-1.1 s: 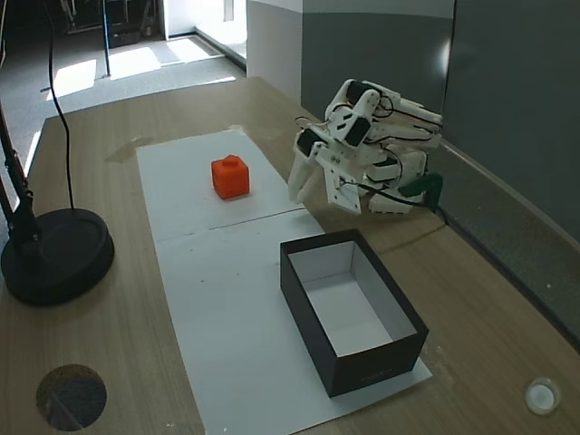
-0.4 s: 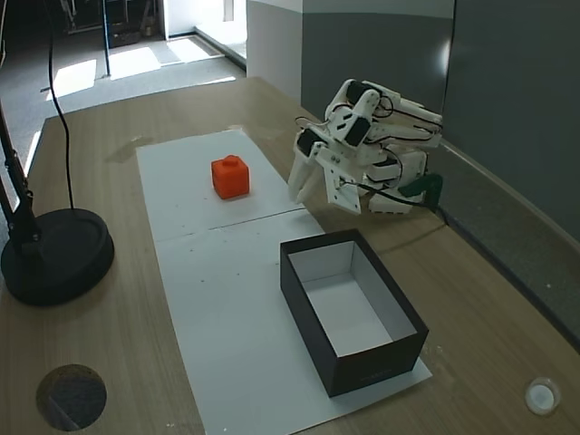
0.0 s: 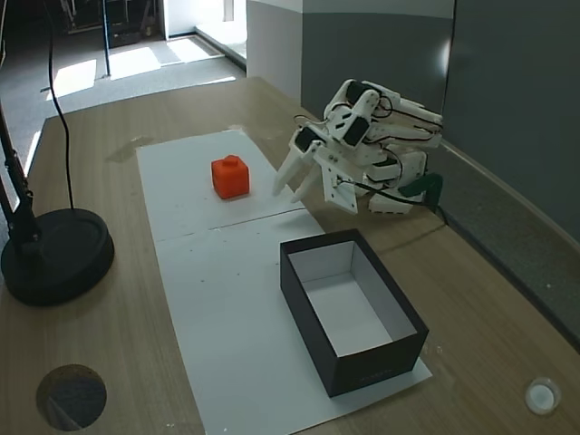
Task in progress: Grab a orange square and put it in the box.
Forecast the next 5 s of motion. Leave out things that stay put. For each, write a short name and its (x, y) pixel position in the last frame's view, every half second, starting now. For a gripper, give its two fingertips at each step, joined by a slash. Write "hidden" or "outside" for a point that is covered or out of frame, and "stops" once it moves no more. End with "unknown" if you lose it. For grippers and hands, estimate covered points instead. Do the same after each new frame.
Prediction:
orange cube: (230, 177) (230, 177) (230, 177) (230, 177) (230, 177) (234, 178) (288, 155) (342, 131) (366, 216) (360, 254) (350, 275)
white robot gripper: (275, 194)/(293, 201) (256, 160)/(282, 177) (234, 99)/(263, 136) (209, 142)/(246, 150) (208, 169)/(247, 175) (217, 179)/(248, 179) (278, 153)/(299, 152) (339, 128)/(350, 126) (366, 223)/(369, 207) (358, 262)/(362, 243) (342, 257)/(351, 240)

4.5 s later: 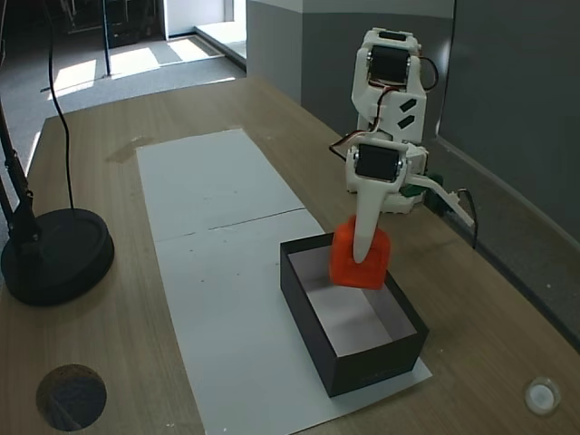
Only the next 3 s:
orange cube: (360, 254) (350, 275) (340, 296) (338, 300) stops
white robot gripper: (358, 262)/(362, 243) (342, 257)/(351, 240) (327, 252)/(339, 238) (304, 156)/(311, 154) (286, 94)/(288, 100) (276, 118)/(278, 124) (276, 191)/(282, 195)

